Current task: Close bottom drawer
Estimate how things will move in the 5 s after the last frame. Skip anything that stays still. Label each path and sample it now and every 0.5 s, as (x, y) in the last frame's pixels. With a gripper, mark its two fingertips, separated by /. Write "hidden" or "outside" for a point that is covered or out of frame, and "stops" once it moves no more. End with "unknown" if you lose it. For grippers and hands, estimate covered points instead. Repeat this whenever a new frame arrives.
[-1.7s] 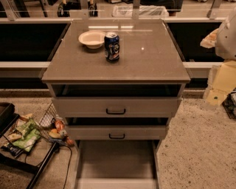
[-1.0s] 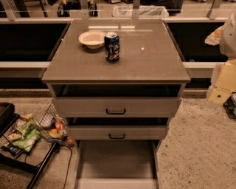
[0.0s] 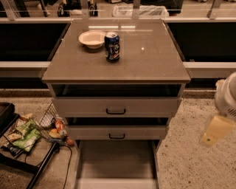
robot gripper with yellow fingers: (205, 145)/(201, 138) (195, 168)/(192, 161) (189, 182)/(186, 175) (185, 188)/(182, 181) (177, 188)/(174, 185) (168, 188)/(166, 188) (164, 188)/(162, 188) (160, 188)/(158, 188) (153, 188)/(150, 188) (146, 188)/(143, 188) (138, 188)/(136, 188)

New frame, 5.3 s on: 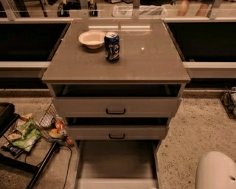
grey drawer with black handle: (117, 169) (117, 167) (117, 163) (117, 159) (117, 156) (117, 154) (117, 149) (117, 148) (117, 147) (117, 145) (117, 143)
robot gripper with yellow fingers: (133, 188)/(130, 188) (127, 188)/(125, 188) (125, 188)/(122, 188) (122, 188)/(120, 188) (120, 188)/(118, 188) (119, 188)/(116, 188) (119, 187)/(117, 183) (117, 181)/(113, 177) (117, 177)/(113, 173) (119, 172)/(116, 169) (124, 164)/(121, 161)

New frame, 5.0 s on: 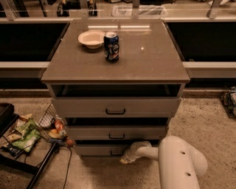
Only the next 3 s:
robot gripper with yellow fingers: (124, 164)/(121, 161) (124, 163)/(121, 160) (130, 171)/(127, 167) (139, 182)/(135, 179) (152, 188)/(149, 188) (170, 187)/(165, 182) (184, 179)/(179, 174)

